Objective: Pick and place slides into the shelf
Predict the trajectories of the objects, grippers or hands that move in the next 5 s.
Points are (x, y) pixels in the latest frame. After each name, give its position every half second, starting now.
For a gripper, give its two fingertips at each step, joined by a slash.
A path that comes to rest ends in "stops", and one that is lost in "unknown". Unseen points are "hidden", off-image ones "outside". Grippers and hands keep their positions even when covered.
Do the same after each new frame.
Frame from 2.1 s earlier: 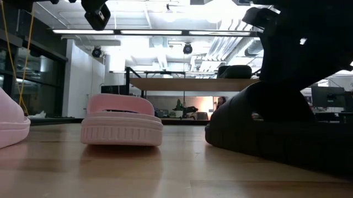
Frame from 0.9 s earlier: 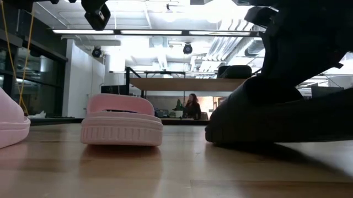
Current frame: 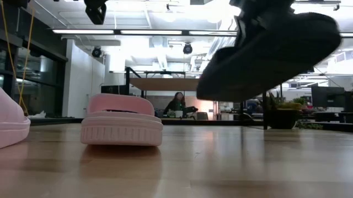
black slide sandal: (268, 57) (245, 38) (233, 31) (221, 40) (210, 49) (205, 54) (203, 58) (203, 62) (209, 68) (212, 71) (212, 71)
robot's right gripper: (234, 64)/(234, 64) (224, 42)/(224, 42) (219, 34)/(219, 34) (213, 43)/(213, 43) (202, 50)/(202, 50) (201, 55)/(201, 55) (201, 57)/(201, 57) (202, 61)/(202, 61) (208, 68)/(208, 68) (211, 70)/(211, 70) (210, 72)/(210, 71)

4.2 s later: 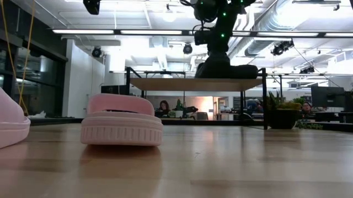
robot's left gripper: outside outside outside outside outside outside outside outside outside (108, 6)/outside (104, 50)/(100, 41)
robot's right gripper: (211, 69)/(211, 69) (210, 71)/(210, 70) (211, 73)/(211, 71) (211, 73)/(211, 71) (211, 71)/(211, 68) (210, 66)/(210, 63) (206, 60)/(206, 58) (198, 51)/(198, 51) (190, 39)/(191, 41) (191, 30)/(191, 33) (184, 39)/(184, 41)

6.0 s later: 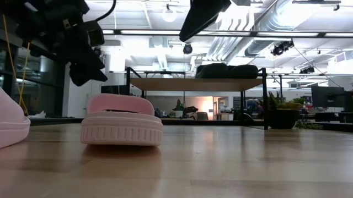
pink slide sandal: (121, 120) (121, 120) (121, 120) (121, 120) (121, 120) (122, 122) (122, 123) (124, 124) (128, 126) (134, 123) (156, 113)
robot's left gripper: (108, 81)/(106, 71) (106, 86)/(104, 77) (111, 97)/(109, 89) (111, 105)/(109, 96) (112, 112)/(110, 103) (115, 117)/(113, 107) (116, 118)/(113, 107) (113, 110)/(109, 101) (115, 102)/(114, 101) (121, 94)/(120, 94) (130, 79)/(130, 79)
robot's right gripper: (183, 38)/(183, 41) (185, 37)/(185, 39) (185, 37)/(185, 40) (185, 37)/(184, 39) (185, 37)/(185, 39) (185, 37)/(185, 39) (185, 37)/(184, 39) (185, 37)/(184, 39) (185, 37)/(184, 39) (186, 34)/(185, 36) (180, 6)/(178, 6)

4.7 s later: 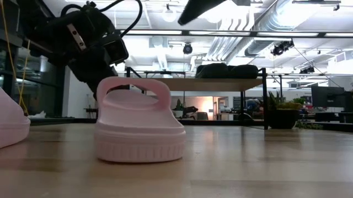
pink slide sandal: (138, 122) (168, 108) (187, 79) (206, 48) (216, 17) (215, 12) (212, 8) (210, 4) (208, 1) (203, 2) (201, 4)
robot's left gripper: (124, 89)/(124, 89) (139, 65)/(139, 65) (152, 48)/(152, 48) (169, 14)/(169, 14) outside outside outside outside outside outside outside
robot's right gripper: (184, 24)/(182, 24) outside outside outside outside outside outside outside outside outside outside

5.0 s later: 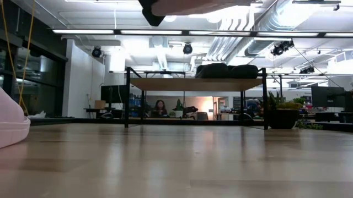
pink slide sandal: (201, 4) (200, 4) (193, 4) (183, 6) (188, 18) (180, 21) (181, 37) (181, 50) (181, 60) (181, 64) (183, 65)
robot's left gripper: outside (161, 2)/outside (140, 22)/(137, 13) (134, 18)/(130, 12) (140, 29)/(138, 25) (139, 19)/(137, 15) stops
robot's right gripper: outside outside outside outside (186, 22)/(186, 22) (180, 26)/(180, 26) (182, 41)/(182, 41) (180, 51)/(180, 51) (181, 59)/(181, 59) (182, 61)/(182, 61) (184, 63)/(184, 63)

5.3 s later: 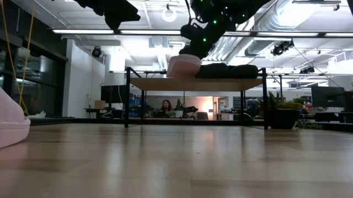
robot's right gripper: (185, 65)/(185, 65) (185, 71)/(185, 71) (187, 71)/(187, 71) (190, 71)/(190, 71) (191, 72)/(192, 72) (189, 73)/(193, 70) (189, 73)/(193, 69) (187, 69)/(191, 66) (187, 69)/(191, 66) (187, 66)/(192, 64) (186, 58)/(189, 57)

